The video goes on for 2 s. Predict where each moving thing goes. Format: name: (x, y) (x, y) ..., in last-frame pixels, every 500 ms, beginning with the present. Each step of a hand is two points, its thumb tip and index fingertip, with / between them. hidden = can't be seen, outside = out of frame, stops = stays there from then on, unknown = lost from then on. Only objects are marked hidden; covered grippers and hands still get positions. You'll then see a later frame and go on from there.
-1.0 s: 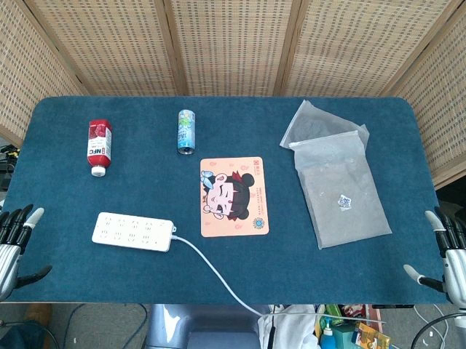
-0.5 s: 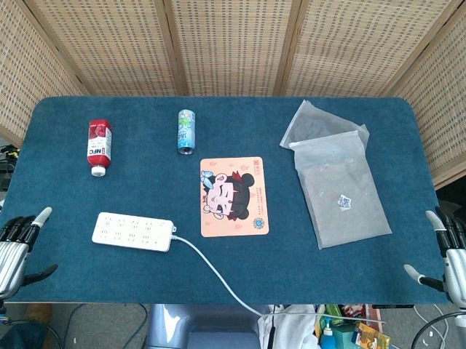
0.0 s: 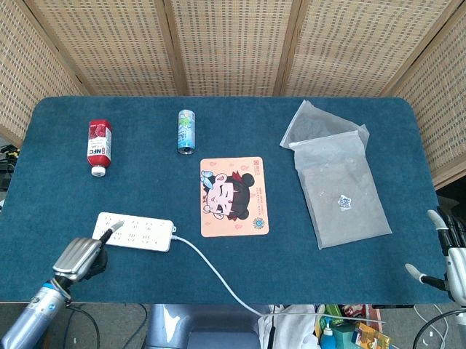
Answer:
left robot hand: (103, 252)/(122, 222) (133, 252)/(150, 226) (137, 250)/(153, 233) (141, 252)/(157, 236) (123, 236)/(141, 214)

